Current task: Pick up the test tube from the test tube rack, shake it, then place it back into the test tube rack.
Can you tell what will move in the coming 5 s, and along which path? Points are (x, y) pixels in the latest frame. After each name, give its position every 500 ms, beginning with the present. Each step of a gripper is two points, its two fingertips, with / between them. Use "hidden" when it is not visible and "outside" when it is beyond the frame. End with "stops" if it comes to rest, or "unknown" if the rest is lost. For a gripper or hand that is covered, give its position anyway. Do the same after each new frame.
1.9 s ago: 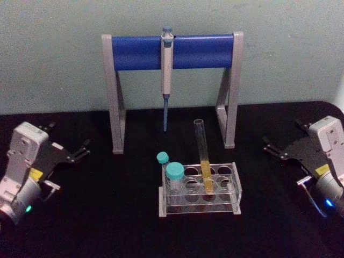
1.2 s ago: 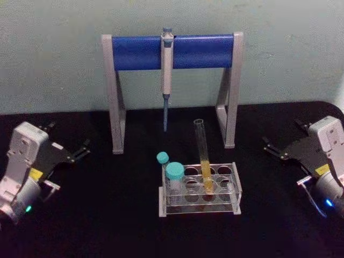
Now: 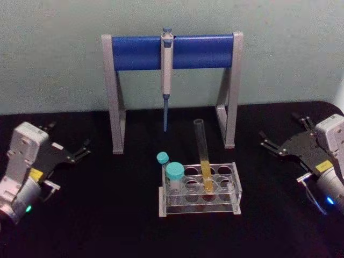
glass test tube with yellow liquid: (204, 157) (204, 157) (204, 157) (204, 157) (204, 157) (204, 157) (204, 157) (204, 157) (204, 157) (205, 156) (207, 150)
robot's right gripper: (264, 132)/(295, 114) (237, 134)/(265, 111) (207, 145)/(231, 120) (197, 140)/(220, 118) (192, 139)/(214, 120) (189, 145)/(210, 125) (189, 145)/(210, 124) (189, 144)/(208, 126) (194, 139)/(204, 130) (197, 137)/(202, 132) (198, 133)/(204, 128)

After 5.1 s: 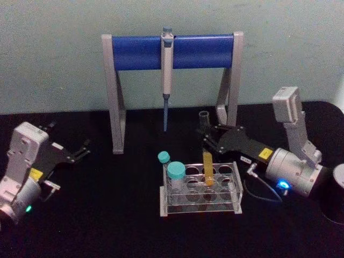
glass test tube with yellow liquid: (207, 148) (212, 125) (223, 110) (225, 103) (229, 111) (239, 125) (245, 131) (235, 111) (212, 120) (238, 144) (246, 124)
robot's right gripper: (200, 130)/(205, 125) (207, 105)/(213, 100) (222, 87)/(229, 81) (225, 86)/(232, 81) (213, 90)/(219, 84) (217, 117)/(221, 110) (244, 114)/(249, 108) (228, 88)/(234, 83) (209, 101)/(214, 95) (233, 124)/(237, 118) (239, 107)/(244, 101)

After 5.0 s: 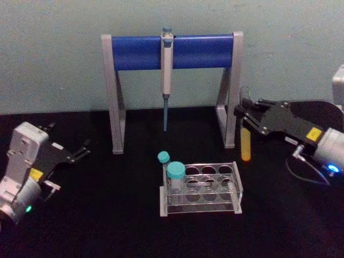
glass test tube with yellow liquid: (246, 124) (222, 119) (226, 130) (234, 127) (232, 108) (221, 118) (223, 132) (217, 136) (212, 140) (209, 145) (207, 149)
robot's right gripper: (239, 107)/(244, 101) (213, 93)/(218, 87) (218, 114)/(222, 108) (241, 111)/(246, 105) (227, 90)/(232, 84) (218, 98)/(222, 92) (220, 113)/(224, 107) (213, 119)/(217, 112) (207, 122)/(212, 116) (203, 127)/(207, 121) (200, 132)/(204, 126)

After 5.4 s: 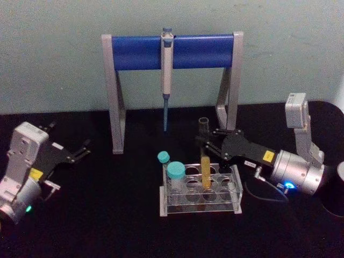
robot's right gripper: (198, 136)/(202, 130) (197, 141)/(201, 135) (198, 142)/(201, 136) (198, 142)/(201, 136) (193, 146)/(203, 131) (191, 151)/(207, 127) (194, 142)/(210, 118) (224, 101)/(251, 83) (243, 132)/(273, 122) (244, 140)/(273, 132) (243, 140)/(273, 132)

